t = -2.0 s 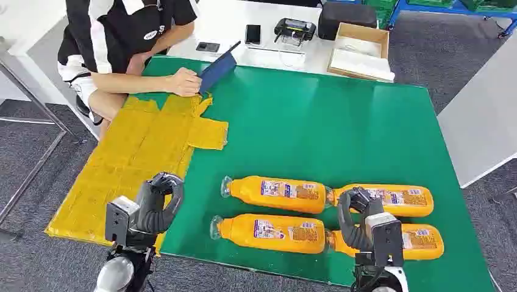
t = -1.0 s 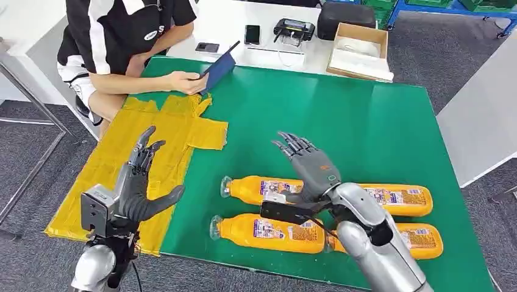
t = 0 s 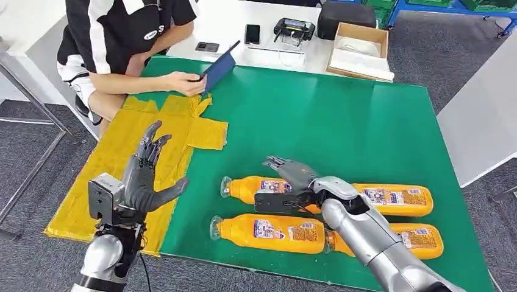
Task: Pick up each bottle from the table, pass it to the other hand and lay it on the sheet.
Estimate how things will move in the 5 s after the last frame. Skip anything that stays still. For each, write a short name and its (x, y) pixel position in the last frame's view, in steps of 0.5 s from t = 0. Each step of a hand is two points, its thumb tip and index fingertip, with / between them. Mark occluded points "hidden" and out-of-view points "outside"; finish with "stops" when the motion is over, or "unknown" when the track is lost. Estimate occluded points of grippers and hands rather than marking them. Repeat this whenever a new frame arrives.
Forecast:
orange detergent bottle: (275, 194) (274, 193) (275, 186) (281, 169) (300, 140) (323, 136) (265, 156) (230, 173) (242, 165) (299, 138) (271, 150)
left robot hand: (187, 179)/(161, 122) (190, 178)/(165, 121) (192, 180)/(167, 124) (196, 183)/(172, 127) (204, 189)/(182, 131) (208, 189)/(187, 130) (207, 188)/(189, 122) (203, 185)/(187, 114) (202, 182)/(185, 115) (203, 194)/(190, 124) (230, 211)/(225, 130)
right robot hand: (276, 202)/(263, 164) (278, 202)/(269, 167) (282, 198)/(278, 166) (290, 187)/(294, 153) (308, 166)/(326, 121) (318, 164)/(350, 123) (261, 194)/(287, 157) (236, 210)/(249, 165) (244, 200)/(261, 157) (288, 172)/(321, 142) (270, 182)/(288, 145)
human hand on the left: (200, 77)/(207, 77) (197, 66)/(203, 67) (185, 34)/(192, 33) (178, 13)/(185, 10) (180, 14)/(188, 12) (181, 16)/(189, 14) (176, 16)/(185, 12) (174, 12)/(184, 10) (177, 8)/(190, 11) (174, 8)/(184, 7) (174, 16)/(183, 13)
human hand on the right: (142, 65)/(132, 78) (142, 65)/(132, 78) outside outside (134, 76)/(128, 85) outside outside outside outside outside outside

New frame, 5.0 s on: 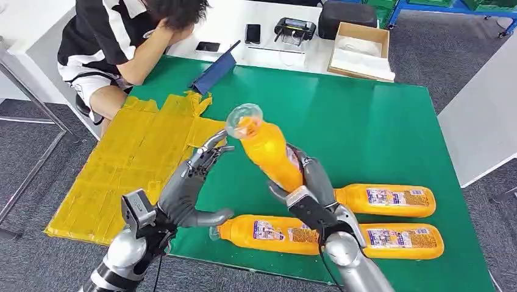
orange detergent bottle: (269, 151) (242, 163) (233, 172) (232, 171) (217, 164) (193, 153) (168, 142) (171, 140) (180, 142) stops
orange detergent bottle: (269, 233) (269, 233) (269, 233) (269, 233) (269, 233) (269, 233) (269, 233) (269, 233) (269, 233) (272, 229) (276, 223)
left robot hand: (232, 212)/(228, 131) (241, 198)/(234, 120) (244, 191)/(237, 117) (244, 189)/(239, 135) (231, 182)/(230, 140) (210, 172)/(214, 136) (188, 161)/(199, 131) (187, 158)/(198, 128) (198, 156)/(201, 124) (192, 150)/(182, 114) (177, 145)/(151, 100)
right robot hand: (269, 183)/(285, 145) (250, 196)/(258, 155) (243, 202)/(247, 160) (244, 202)/(249, 158) (254, 201)/(263, 155) (271, 201)/(285, 149) (288, 200)/(308, 143) (290, 212)/(305, 153) (279, 231)/(280, 175) (275, 238)/(270, 188) (278, 238)/(272, 194)
human hand on the left: (174, 16)/(183, 14) (173, 17)/(183, 15) (173, 18)/(182, 16) (171, 20)/(182, 18) (172, 18)/(183, 18) (174, 14)/(184, 18) (176, 10)/(186, 17) (178, 8)/(188, 16) (178, 6)/(188, 15) (174, 6)/(184, 12) (170, 7)/(181, 8)

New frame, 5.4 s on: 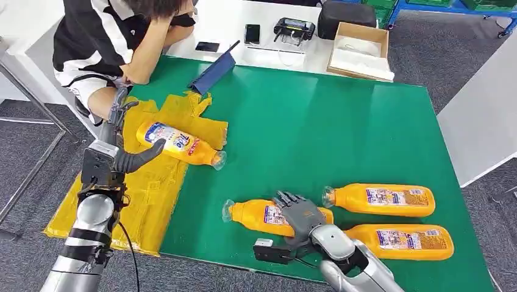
orange detergent bottle: (179, 144) (179, 144) (179, 144) (179, 144) (179, 144) (179, 144) (179, 144) (179, 144) (179, 144) (179, 144) (217, 76)
orange detergent bottle: (279, 218) (277, 200) (330, 156) (291, 165) (252, 173) (235, 173) (240, 166) (243, 163) (242, 160) (234, 160) (236, 156)
left robot hand: (164, 141)/(126, 89) (168, 143)/(131, 91) (202, 177)/(191, 115) (207, 181)/(203, 116) (212, 186)/(216, 117) (214, 186)/(220, 117) (212, 182)/(214, 113) (216, 185)/(217, 114) (220, 188)/(223, 113) (228, 187)/(231, 110) (241, 183)/(240, 104)
right robot hand: (280, 239)/(273, 199) (280, 224)/(276, 181) (315, 182)/(351, 147) (285, 192)/(309, 151) (256, 202)/(266, 155) (242, 204)/(249, 155) (242, 196)/(255, 149) (245, 192)/(260, 146) (246, 189)/(257, 142) (242, 189)/(248, 141) (243, 188)/(250, 139)
human hand on the left: (167, 8)/(178, 6) (172, 10)/(183, 8) (173, 8)/(185, 8) (173, 11)/(184, 9) (172, 13)/(184, 11) (172, 11)/(182, 8) (173, 5)/(187, 10) (173, 9)/(186, 10) (174, 10)/(190, 15) (184, 70)/(185, 84) (211, 65)/(228, 85)

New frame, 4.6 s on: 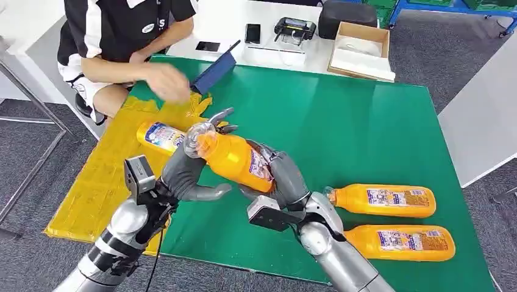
orange detergent bottle: (179, 144) (226, 59) (261, 55) stops
orange detergent bottle: (233, 160) (237, 155) (238, 152) (238, 152) (239, 150) (240, 148) (229, 144) (188, 122) (176, 136) (164, 157) (163, 158)
left robot hand: (230, 187)/(233, 109) (243, 181)/(242, 103) (251, 179)/(247, 102) (253, 178)/(248, 102) (255, 171)/(251, 116) (258, 166)/(254, 123) (247, 162)/(240, 119) (206, 137)/(193, 100) (197, 154)/(211, 128) (192, 167)/(201, 143) (196, 166)/(199, 134)
right robot hand: (241, 189)/(246, 141) (243, 188)/(250, 138) (245, 190)/(253, 137) (245, 190)/(254, 137) (243, 187)/(256, 135) (242, 185)/(258, 134) (252, 184)/(272, 120) (302, 170)/(345, 119) (324, 172)/(365, 117) (335, 179)/(372, 123) (341, 183)/(371, 128)
human hand on the left: (187, 85)/(184, 101) (217, 61)/(239, 81) (260, 60)/(275, 69) (217, 35)/(229, 42) (209, 42)/(215, 49) (204, 45)/(208, 52) (210, 42)/(222, 49) (211, 44)/(222, 54) (209, 44)/(218, 54) (205, 46)/(211, 51) (201, 45)/(205, 51)

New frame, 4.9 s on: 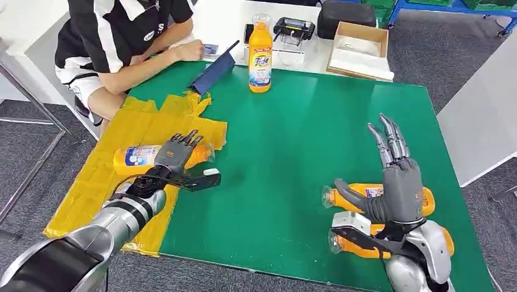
orange detergent bottle: (380, 199) (380, 199) (380, 199) (380, 199) (380, 199) (379, 198) (378, 196) (376, 194) (383, 165) (390, 136) (367, 124)
left robot hand: (196, 166)/(202, 136) (195, 165)/(189, 124) (194, 163)/(176, 111) (192, 161)/(162, 98) (194, 166)/(164, 102) (194, 167)/(164, 103) (195, 166)/(163, 103) (195, 166)/(162, 103) (202, 176)/(179, 111) (208, 185)/(197, 118) (211, 188)/(205, 118)
right robot hand: (337, 181)/(368, 124) (358, 194)/(382, 142) (379, 208)/(396, 159) (400, 221)/(410, 177) (394, 218)/(407, 173) (389, 216)/(400, 172) (384, 213)/(392, 172) (378, 211)/(385, 171) (373, 185)/(397, 155) (367, 159)/(409, 139) (341, 151)/(390, 133)
human hand on the left: (201, 45)/(204, 51) (203, 45)/(207, 52) (204, 45)/(209, 52) (206, 45)/(212, 53) (207, 47)/(216, 56) (205, 45)/(214, 53) (202, 43)/(210, 48) (200, 40)/(206, 44) stops

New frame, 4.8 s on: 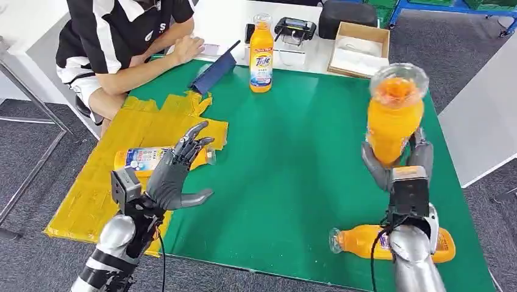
orange detergent bottle: (163, 159) (163, 159) (163, 159) (163, 159) (176, 147) (208, 116) (240, 85) (254, 73) stops
orange detergent bottle: (394, 119) (326, 132) (258, 146) (251, 139) (250, 134) (238, 139) (226, 145) (218, 146) (205, 136) (182, 127) (168, 142)
left robot hand: (212, 191)/(207, 123) (210, 182)/(203, 111) (208, 173)/(200, 100) (219, 182)/(212, 105) (230, 186)/(224, 111) (237, 177)/(231, 111) (244, 167)/(238, 112) (245, 161)/(235, 115) (231, 150)/(215, 108) (202, 143)/(196, 107) (186, 159)/(198, 131)
right robot hand: (364, 144)/(417, 129) (305, 163)/(350, 140) (246, 182)/(284, 151) (244, 174)/(275, 141) (250, 166)/(273, 131) (244, 171)/(258, 131) (238, 176)/(244, 130) (234, 177)/(237, 131) (252, 170)/(267, 122) (300, 169)/(331, 117) (332, 199)/(350, 145)
human hand on the left: (199, 40)/(204, 44) (199, 40)/(205, 45) (199, 40)/(205, 45) (188, 44)/(196, 50) (189, 53)/(198, 60) (211, 68)/(223, 78) (233, 82)/(248, 95) (222, 63)/(233, 73) (203, 40)/(208, 46) (205, 45)/(211, 51) (205, 46)/(211, 52)

